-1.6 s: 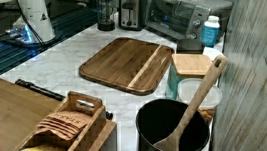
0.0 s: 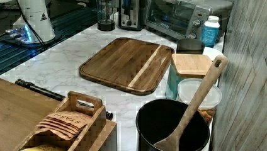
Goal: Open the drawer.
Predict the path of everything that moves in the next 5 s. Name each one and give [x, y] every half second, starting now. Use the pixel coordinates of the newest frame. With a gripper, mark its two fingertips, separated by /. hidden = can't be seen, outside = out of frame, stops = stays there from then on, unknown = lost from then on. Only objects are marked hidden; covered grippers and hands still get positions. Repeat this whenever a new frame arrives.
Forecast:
wooden drawer with black handle: [42, 122] [42, 122] [42, 122] [42, 122] [42, 122] [42, 122] [42, 122] [42, 122] [44, 120] [48, 117] [56, 109]
black robot gripper: outside outside [76, 57]/[102, 46] [72, 64]/[98, 52] [64, 75]/[91, 63] [57, 86]/[85, 72] [56, 92]/[86, 79] [54, 98]/[85, 87] [55, 99]/[84, 87] [57, 99]/[83, 86] [66, 93]/[90, 81]

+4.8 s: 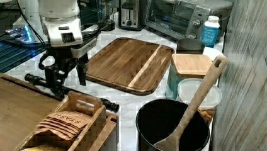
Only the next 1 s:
wooden drawer with black handle: [50, 115] [66, 101] [83, 86]
black robot gripper: [59, 98]/[83, 85] [76, 84]/[99, 74] [94, 69]/[116, 63]

